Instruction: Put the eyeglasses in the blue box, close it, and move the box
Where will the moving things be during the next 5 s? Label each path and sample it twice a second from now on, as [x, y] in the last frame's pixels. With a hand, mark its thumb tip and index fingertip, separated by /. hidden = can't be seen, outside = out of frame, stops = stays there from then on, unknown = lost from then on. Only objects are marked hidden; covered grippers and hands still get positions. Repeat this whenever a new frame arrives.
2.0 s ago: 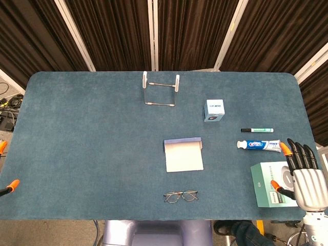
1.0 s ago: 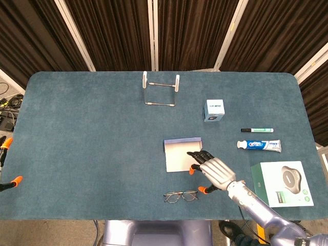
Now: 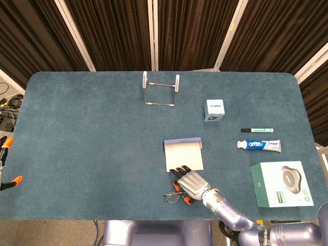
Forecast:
wire-frame eyeglasses: [181, 196] [181, 196] [181, 196] [180, 193] [178, 184] [178, 167] [180, 152] [181, 150] [181, 151] [181, 151] [183, 147]
right robot hand: [185, 199]/[178, 190] [187, 199]/[182, 191] [187, 199]/[184, 193] [185, 194]/[183, 190] [183, 182]/[182, 180] [183, 167]/[181, 164] [183, 151]/[182, 149] [185, 152]/[180, 139] [185, 159]/[174, 134] [184, 155]/[174, 130] [187, 149]/[178, 122]

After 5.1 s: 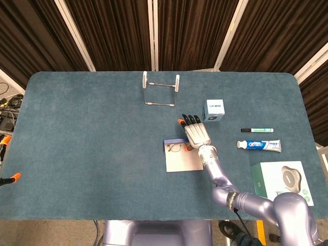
wire-frame eyeglasses: [183, 147] [183, 147] [183, 147] [184, 147] [184, 147] [184, 146] [183, 145] [183, 141] [182, 138] [180, 140] [176, 148]
blue glasses box: [183, 155] [183, 155] [183, 155] [183, 155] [183, 155] [183, 154] [183, 153] [182, 148] [181, 143] [179, 142] [176, 150]
right robot hand: [187, 148]/[179, 120] [185, 156]/[174, 128] [190, 171]/[176, 146] [188, 173]/[175, 151] [186, 173]/[173, 153] [186, 172]/[175, 153] [186, 171]/[176, 154] [186, 165]/[179, 154] [183, 158]/[177, 148] [180, 151]/[175, 143] [180, 156]/[175, 150]

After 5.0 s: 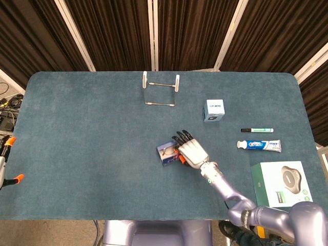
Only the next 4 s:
wire-frame eyeglasses: [176, 148] [176, 167] hidden hidden hidden hidden hidden hidden hidden
blue glasses box: [176, 150] [177, 168] [174, 167] [171, 167] [171, 167] [171, 167] [172, 167] stops
right robot hand: [180, 156]/[175, 150] [181, 169]/[174, 164] [175, 167]/[167, 160] [171, 168]/[160, 156] [174, 175]/[153, 149] [178, 180]/[157, 160] [178, 179]/[160, 164] [186, 173]/[167, 154] [195, 167]/[174, 139]

